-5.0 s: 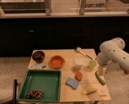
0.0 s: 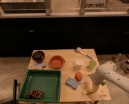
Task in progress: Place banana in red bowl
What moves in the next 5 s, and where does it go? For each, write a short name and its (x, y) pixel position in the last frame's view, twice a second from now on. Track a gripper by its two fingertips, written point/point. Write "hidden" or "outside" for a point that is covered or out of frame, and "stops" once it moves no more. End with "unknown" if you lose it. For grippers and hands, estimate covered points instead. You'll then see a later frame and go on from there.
yellow banana: (90, 91) (90, 91) (89, 91) (89, 91) (89, 90) (89, 90) (89, 90) (89, 89) stops
robot's right gripper: (93, 90)/(88, 75) (92, 91)/(88, 76) (92, 91)/(87, 77) (91, 91)/(87, 77) (90, 92)/(86, 77) (90, 92)/(86, 77) (90, 91)/(86, 77) (89, 91)/(86, 77) (89, 91)/(86, 76) (89, 90)/(86, 76) (89, 89)/(86, 76)

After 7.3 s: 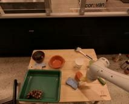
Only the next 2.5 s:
yellow banana: (87, 80) (85, 77) (83, 74) (81, 71) (78, 68) (76, 65)
robot's right gripper: (87, 79)/(87, 78) (84, 76)/(84, 75) (82, 72)/(82, 72) (79, 70)/(79, 69) (77, 67)/(77, 66) (75, 64)/(75, 63)

